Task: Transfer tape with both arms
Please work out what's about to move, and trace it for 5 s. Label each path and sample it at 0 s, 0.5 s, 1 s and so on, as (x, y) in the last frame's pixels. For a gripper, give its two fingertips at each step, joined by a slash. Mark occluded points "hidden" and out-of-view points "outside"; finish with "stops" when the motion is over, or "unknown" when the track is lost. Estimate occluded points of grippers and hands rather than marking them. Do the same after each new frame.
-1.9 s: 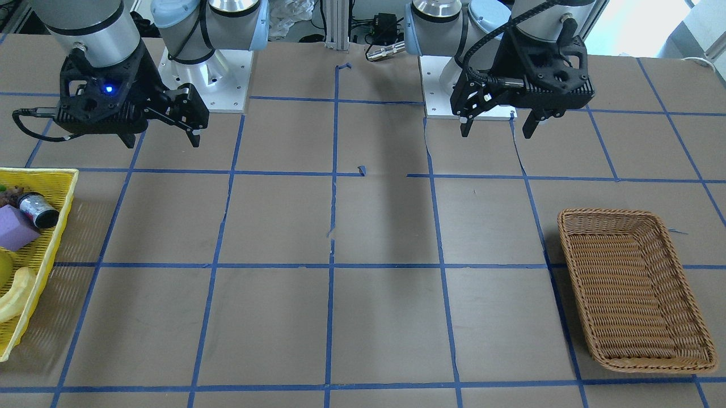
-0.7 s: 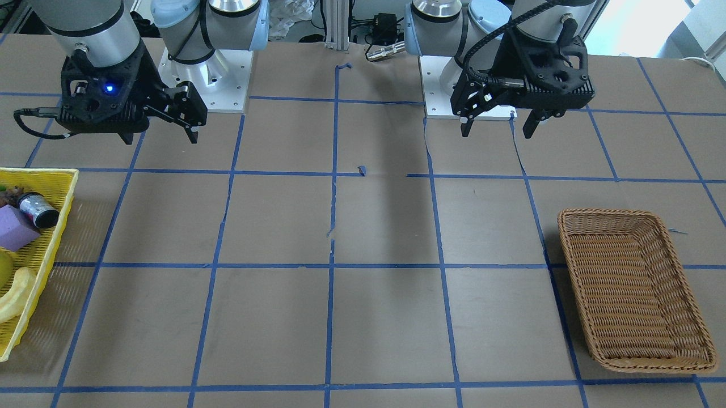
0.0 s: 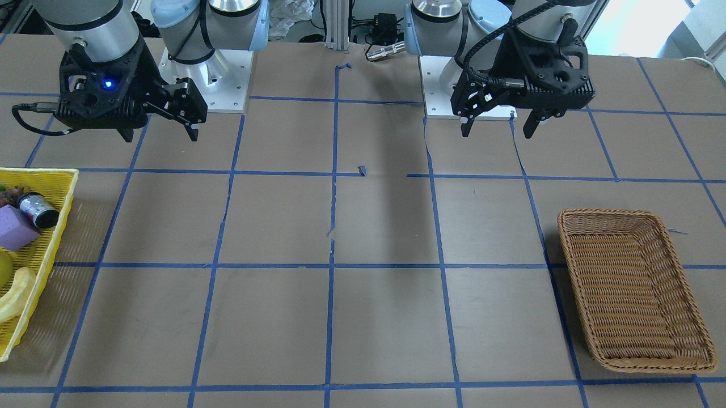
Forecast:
yellow tape roll: (1, 269) (1, 269) (1, 269) (1, 269) (1, 269) (1, 269) (1, 269) hidden hidden (105, 261) (201, 268)
robot's right gripper: (194, 137)/(135, 138) (194, 134)/(134, 135) (176, 149)/(117, 148) (70, 200)/(14, 196) (1, 257)/outside (3, 275)/outside (5, 278)/outside outside outside (175, 246)/(163, 244) (310, 259)/(300, 257)

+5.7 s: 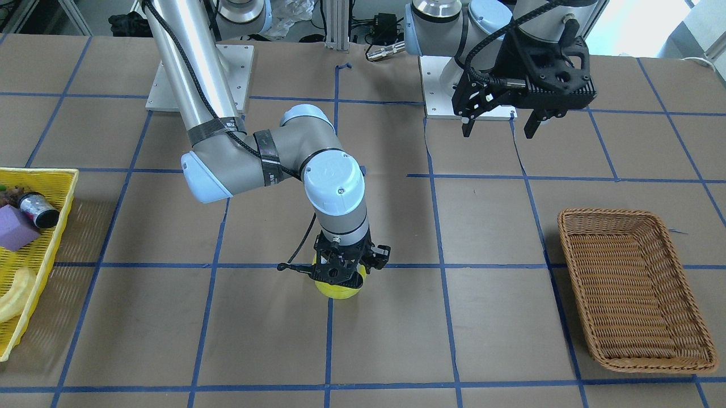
yellow tape roll: (339, 279) (339, 275) (339, 271) (350, 273) (365, 278) (380, 283) (496, 273) (611, 264) (622, 281) (628, 291) (628, 291)
robot's left gripper: (523, 135)/(467, 134) (527, 167)/(475, 166) (454, 223)/(417, 236) (373, 239)/(352, 267) (355, 249)/(336, 272) (394, 267)/(386, 272) (531, 252)/(521, 254) (650, 268)/(640, 266) (671, 276)/(648, 271) (622, 217)/(569, 210) (536, 146)/(479, 144)
robot's right gripper: (364, 266)/(348, 263) (329, 258)/(283, 251) (238, 200)/(185, 195) (226, 165)/(173, 160) (224, 162)/(170, 158) (221, 157)/(165, 154) (215, 157)/(159, 154) stops

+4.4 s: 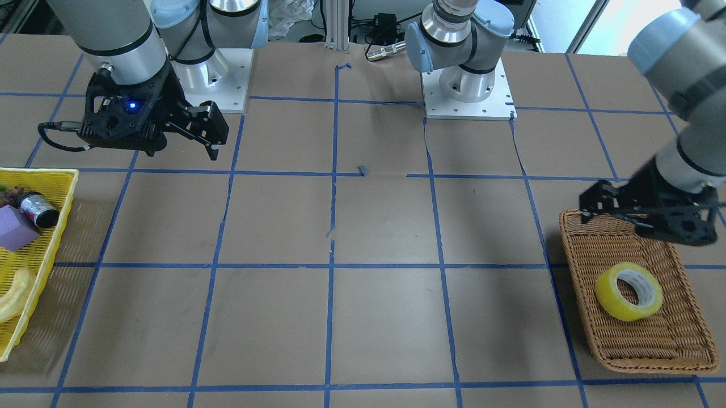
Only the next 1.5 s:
robot's left gripper: (637, 230)/(586, 221) (543, 152)/(486, 150) (510, 139)/(454, 134) (517, 131)/(460, 129)

